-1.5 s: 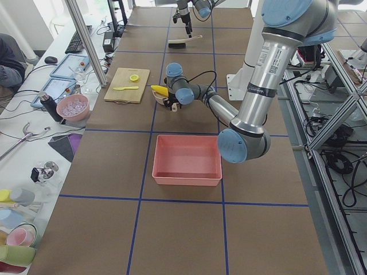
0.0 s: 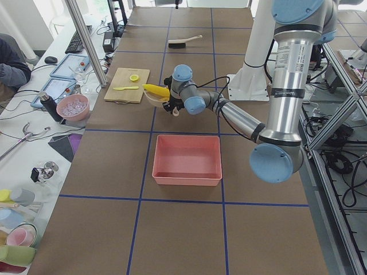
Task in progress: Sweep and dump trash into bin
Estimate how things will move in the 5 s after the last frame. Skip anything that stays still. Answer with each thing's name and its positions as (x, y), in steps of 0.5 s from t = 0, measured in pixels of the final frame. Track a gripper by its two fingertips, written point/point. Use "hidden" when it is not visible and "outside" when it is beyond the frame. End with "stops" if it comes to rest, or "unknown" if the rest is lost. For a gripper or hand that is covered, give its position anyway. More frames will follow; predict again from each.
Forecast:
beige dustpan: (161, 99) (165, 123) (177, 140) (192, 153) (208, 166) (203, 156) (196, 144) (192, 125) (189, 109) (189, 105) (190, 102)
yellow corn cob: (158, 90) (160, 114) (168, 131) (180, 143) (193, 155) stops
knobbly ginger root: hidden (175, 130) (183, 136) (196, 146) (208, 156) (206, 160) (204, 163) stops
brown potato: hidden (175, 115) (182, 123) (192, 136) (202, 148) (189, 148) (176, 148) stops
robot's left gripper: (172, 114)/(177, 112) (184, 143)/(190, 140) (215, 170)/(221, 167) (230, 180)/(236, 176) (236, 173)/(242, 169) (236, 170)/(243, 166) (217, 155)/(224, 153) (194, 139)/(201, 139) (191, 126)/(197, 127) (186, 115)/(191, 116) (187, 112)/(192, 112)
robot's right gripper: (178, 9)/(179, 3) (181, 3)/outside (182, 3)/outside (183, 3)/outside stops

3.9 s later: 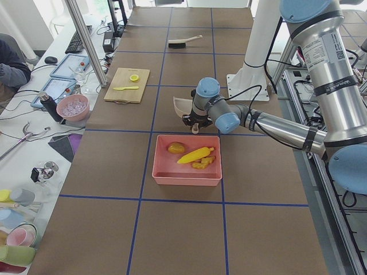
beige dustpan: (189, 109) (189, 106) (189, 102) (190, 99) stops
robot's left gripper: (191, 128)/(197, 129) (186, 117)/(191, 117) (187, 112)/(193, 113) (186, 112)/(191, 112) (185, 111)/(192, 111) (178, 106)/(193, 106) (168, 138)/(184, 134) (172, 179)/(185, 164) (181, 201)/(185, 180) (179, 206)/(182, 184) (179, 207)/(182, 185)

